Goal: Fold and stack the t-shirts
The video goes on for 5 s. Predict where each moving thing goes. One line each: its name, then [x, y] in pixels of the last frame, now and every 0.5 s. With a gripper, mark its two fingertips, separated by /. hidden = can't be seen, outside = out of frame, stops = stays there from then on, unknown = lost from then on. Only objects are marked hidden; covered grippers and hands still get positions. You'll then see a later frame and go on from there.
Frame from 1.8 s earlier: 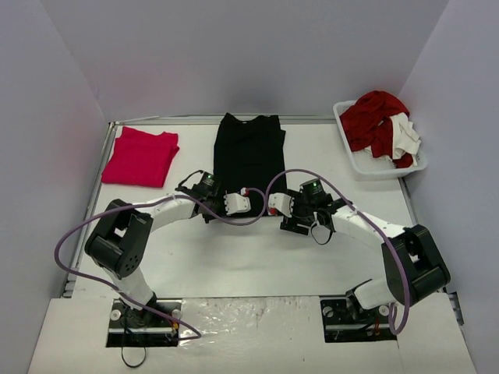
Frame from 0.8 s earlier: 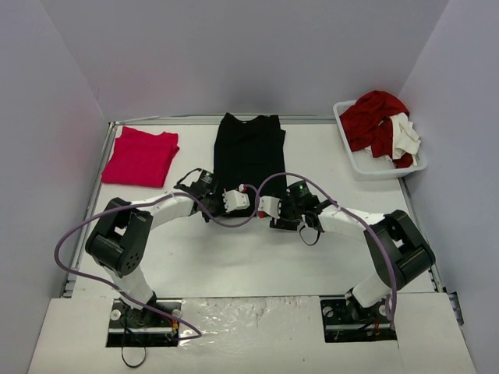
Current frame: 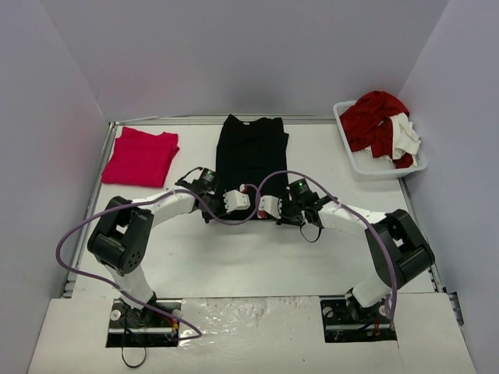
black t-shirt: [251, 168] [248, 187] [246, 201] [249, 204] [251, 203] [253, 201] [253, 197] [253, 195] [254, 191] [254, 187] [254, 186]
left gripper: [207, 223]/[210, 221] [200, 233]/[204, 233] [194, 236]/[198, 237] [189, 231]/[192, 232] [184, 224]/[188, 225] [187, 206]/[191, 208] [189, 185]/[193, 186] [193, 173]/[197, 175] [197, 172]/[204, 171] [202, 174]/[213, 168] [198, 176]/[202, 159]
right gripper: [277, 223]/[278, 219] [285, 231]/[285, 227] [291, 239]/[290, 235] [292, 233]/[291, 229] [292, 222]/[291, 219] [292, 201]/[291, 197] [290, 179]/[289, 175] [288, 169]/[287, 165] [287, 165]/[283, 157] [287, 162]/[277, 150] [273, 182]/[262, 170]

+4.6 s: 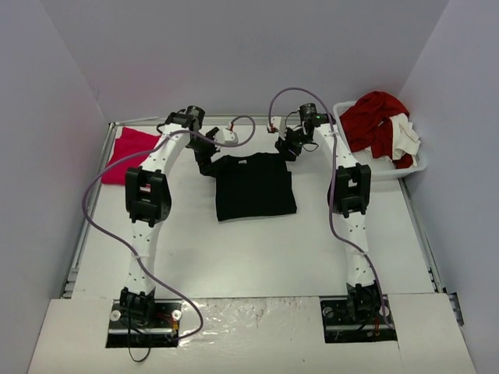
left gripper: [203, 174]/[214, 168] [197, 176]/[200, 158] [192, 178]/[186, 149] [174, 171]/[160, 143] [172, 169]/[155, 142] [174, 170]/[154, 142] [189, 172]/[172, 145] [205, 176]/[191, 153] [215, 178]/[201, 158] [219, 176]/[208, 156] [220, 176]/[213, 163]
right gripper: [287, 161]/[277, 149] [271, 185]/[260, 173] [255, 208]/[243, 197] [216, 220]/[214, 211] [200, 228]/[204, 218] [201, 225]/[207, 217] [206, 217]/[210, 209] [209, 209]/[212, 202] [206, 203]/[209, 198] stops

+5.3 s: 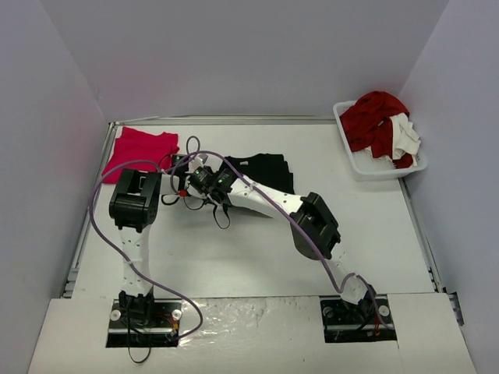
black t-shirt: [253, 184] [253, 183] [247, 180] [221, 161] [208, 160] [188, 158] [174, 153] [166, 153] [163, 151] [161, 150] [159, 148]
left gripper: [221, 176]/[217, 168] [221, 178]/[220, 174] [223, 177]/[221, 173] [202, 152]/[200, 149] [185, 152]/[182, 149] [173, 143]/[169, 141] [162, 137]/[158, 134] [156, 134]/[152, 132] [154, 132]/[150, 130] [153, 132]/[149, 130] [150, 130]/[146, 128]
right gripper: [205, 201]/[209, 194] [225, 236]/[226, 221] [304, 203]/[289, 180] [302, 211]/[288, 185] [302, 216]/[288, 188] [303, 219]/[288, 191] [304, 220]/[288, 193] [304, 222]/[287, 195] [305, 222]/[286, 197] stops

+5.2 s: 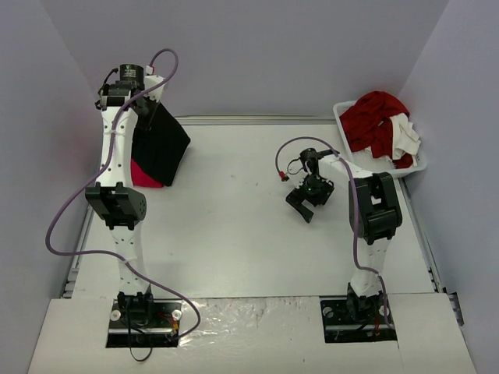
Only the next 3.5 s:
black t-shirt: [158, 147] [154, 146] [151, 146] [152, 150] [149, 153] [143, 155] stops
left gripper: [149, 129]/[145, 127] [144, 129]/[140, 126] [139, 128]/[135, 125] [142, 127]/[138, 125] [138, 129]/[141, 126] [130, 128]/[149, 124] [128, 134]/[145, 133] [129, 166]/[150, 161]
right gripper: [309, 222]/[286, 199] [310, 222]/[287, 199] [310, 221]/[287, 199] [310, 222]/[287, 200] [312, 223]/[287, 200] [313, 223]/[288, 200] [315, 210]/[291, 186] [319, 166]/[301, 136]

